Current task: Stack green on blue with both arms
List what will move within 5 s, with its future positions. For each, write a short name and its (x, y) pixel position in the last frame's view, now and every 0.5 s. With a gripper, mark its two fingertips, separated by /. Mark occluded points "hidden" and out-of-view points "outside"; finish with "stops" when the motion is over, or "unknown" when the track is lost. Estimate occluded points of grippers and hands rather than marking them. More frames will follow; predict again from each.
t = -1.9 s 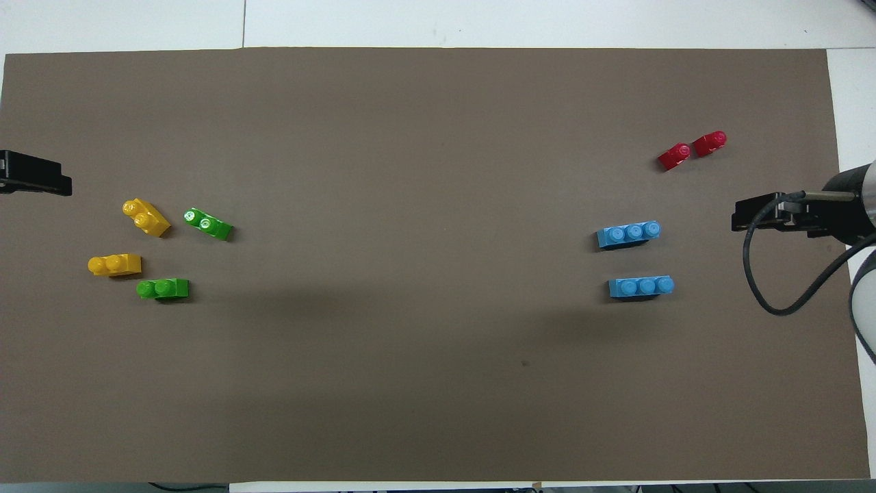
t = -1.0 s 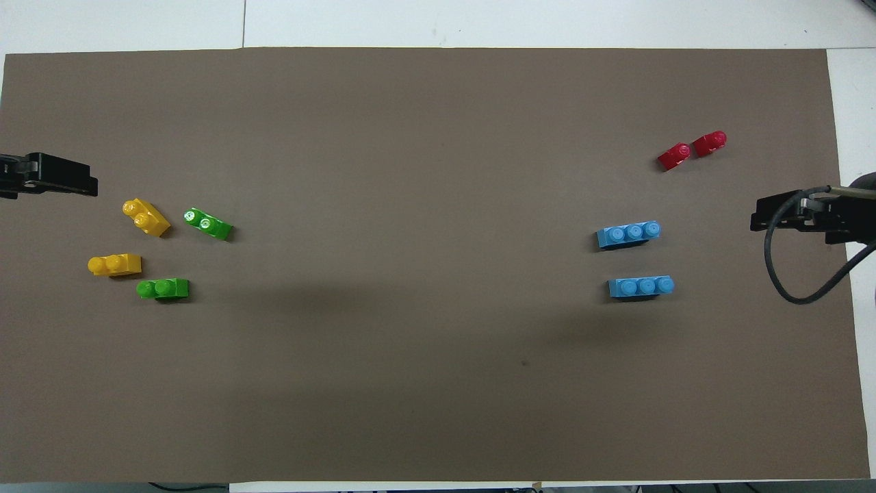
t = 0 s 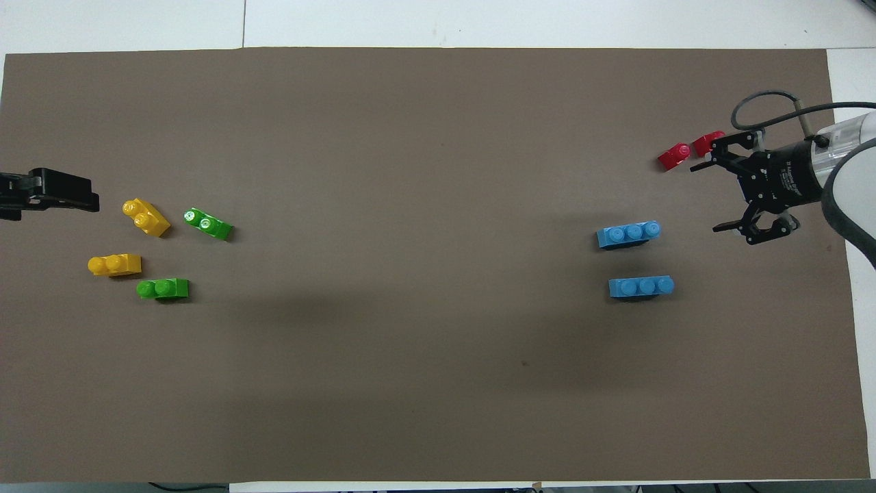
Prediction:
long blue brick: (628, 234) (628, 234) (628, 234) (628, 234) (628, 234) (628, 234) (628, 234) (628, 238) (632, 227) (569, 204) (493, 209)
robot's left gripper: (89, 201)/(15, 210) (110, 209)/(49, 245) (128, 214)/(79, 259) (147, 218)/(109, 266) (168, 201)/(141, 248) (182, 187)/(161, 232) (192, 191)/(173, 235) (199, 187)/(184, 232) (205, 190)/(190, 231) (203, 199)/(195, 221) (201, 199)/(195, 216)
robot's right gripper: (716, 225)/(695, 170) (684, 215)/(670, 162) (650, 228)/(634, 180) (646, 234)/(629, 187) (659, 248)/(642, 202) (663, 252)/(645, 208) (658, 250)/(641, 206) (649, 244)/(640, 223) (650, 234)/(643, 218) (613, 211)/(607, 191) (483, 221)/(481, 201)

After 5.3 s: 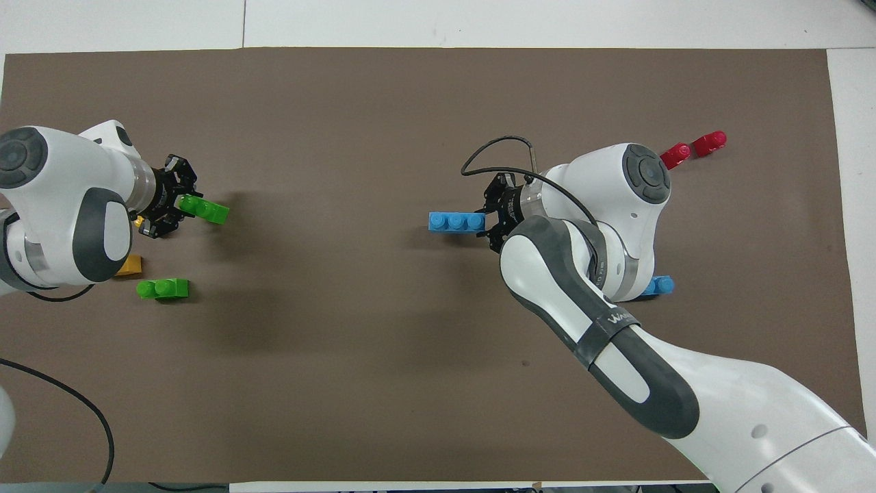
green brick: (204, 208) (214, 197) (297, 207) (353, 225) (396, 248) (411, 253) (409, 245) (408, 246) (412, 247) stops
long blue brick: (457, 222) (435, 236) (431, 251) (428, 256) (429, 254) stops
robot's left gripper: (195, 194)/(188, 211) (206, 184)/(200, 203) (289, 196)/(286, 216) (336, 215)/(336, 234) (385, 245)/(387, 264) (394, 243)/(397, 262) (389, 238)/(394, 257) (390, 240)/(395, 258) (393, 240)/(396, 259) (400, 238)/(402, 257) (401, 238)/(403, 256)
robot's right gripper: (481, 232)/(479, 214) (459, 242)/(455, 224) (454, 255)/(448, 238) stops

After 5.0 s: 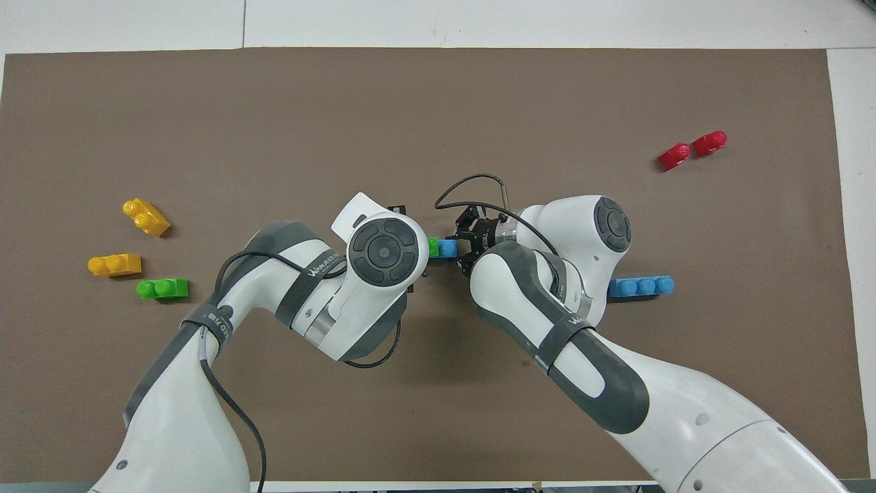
robot's left gripper: (401, 238)/(403, 256) (401, 235)/(403, 262) (379, 205)/(378, 256) (330, 181)/(323, 233) (265, 160)/(247, 210) (207, 159)/(169, 199) (130, 167)/(75, 192) (91, 176)/(23, 187) (89, 182)/(18, 190) (88, 200)/(17, 209) (83, 211)/(10, 221)
robot's right gripper: (452, 257)/(450, 239) (452, 257)/(450, 239) (452, 257)/(450, 239) (466, 266)/(461, 224) (586, 236)/(571, 193) (696, 217)/(658, 179) (784, 213)/(721, 189) (833, 230)/(760, 210) (857, 231)/(778, 217) (863, 229)/(783, 219) (865, 227)/(785, 222)

